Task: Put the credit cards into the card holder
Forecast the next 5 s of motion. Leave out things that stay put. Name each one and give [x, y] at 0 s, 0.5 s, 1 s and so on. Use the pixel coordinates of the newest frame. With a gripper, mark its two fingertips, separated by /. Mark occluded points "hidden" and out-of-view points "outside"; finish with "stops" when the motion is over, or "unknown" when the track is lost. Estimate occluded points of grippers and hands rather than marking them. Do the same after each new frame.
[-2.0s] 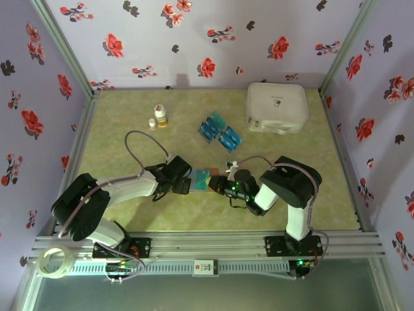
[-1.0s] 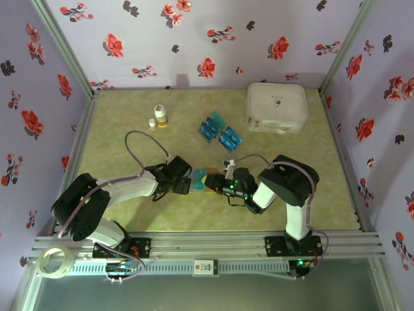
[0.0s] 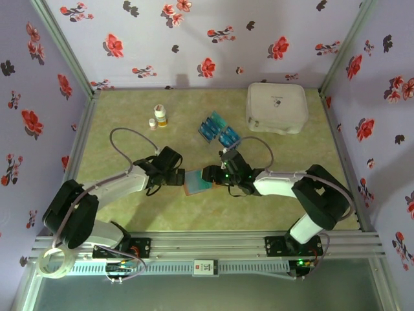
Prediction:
teal credit card: [202, 179] [201, 180] [200, 180] [199, 181] [195, 183] stops
robot's left gripper: [156, 175]/[179, 176] [154, 180]/[177, 181] [155, 180]/[177, 182] [155, 179]/[178, 181] [155, 179]/[178, 181] [153, 178]/[176, 181] [152, 181]/[175, 184] [153, 181]/[175, 184] [153, 181]/[175, 184] [161, 169]/[184, 169] [165, 175]/[185, 170]
robot's right gripper: [204, 174]/[213, 176] [211, 171]/[211, 171] [211, 174]/[211, 174] [205, 176]/[205, 176] [198, 177]/[198, 177] [201, 176]/[201, 176] [202, 179]/[202, 179] [200, 179]/[200, 179] [198, 179]/[198, 179] [218, 166]/[229, 166] [224, 172]/[225, 172]

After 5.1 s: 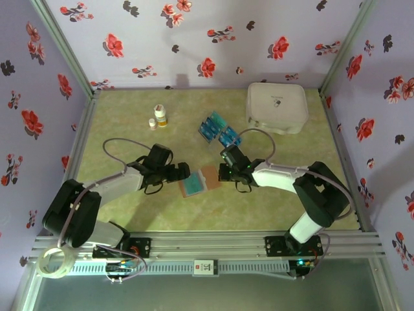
robot's left gripper: [167, 177]/[186, 172] [173, 180]/[193, 175] [174, 179]/[193, 175] [189, 168]/[207, 165] [195, 173]/[213, 168] [194, 173]/[214, 169] [192, 168]/[212, 164] [187, 165]/[207, 160] [174, 159]/[195, 154] [164, 173]/[186, 172] [166, 173]/[188, 173]
robot's right gripper: [224, 172]/[224, 172] [220, 177]/[221, 177] [218, 178]/[218, 178] [215, 177]/[215, 177] [223, 178]/[228, 178] [217, 184]/[217, 184] [202, 183]/[203, 183] [203, 186]/[203, 186] stops

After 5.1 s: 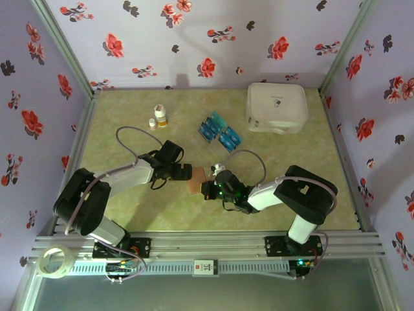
robot's left gripper: [166, 172]/[187, 173] [164, 174]/[186, 175] [164, 174]/[186, 175] [164, 174]/[186, 175] [164, 174]/[186, 175] [164, 174]/[186, 175] [164, 174]/[186, 175] [164, 174]/[186, 175] [164, 174]/[186, 175] [155, 136]/[179, 135] [116, 128]/[142, 126]
robot's right gripper: [202, 186]/[202, 186] [197, 179]/[203, 179] [209, 166]/[218, 165] [209, 170]/[214, 169] [211, 171]/[212, 171] [203, 172]/[203, 172] [198, 176]/[198, 176] [197, 177]/[197, 177] [196, 177]/[197, 177] [190, 152]/[211, 151] [273, 119]/[297, 128]

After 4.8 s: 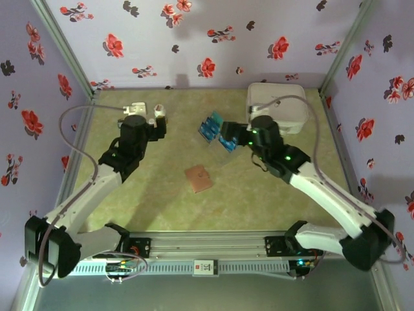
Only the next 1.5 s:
robot's left gripper: [132, 119]/[158, 117] [108, 139]/[133, 137] [112, 146]/[135, 145] [111, 146]/[134, 144]
robot's right gripper: [227, 124]/[250, 125] [285, 133]/[309, 141] [284, 147]/[306, 152] [281, 142]/[302, 147]

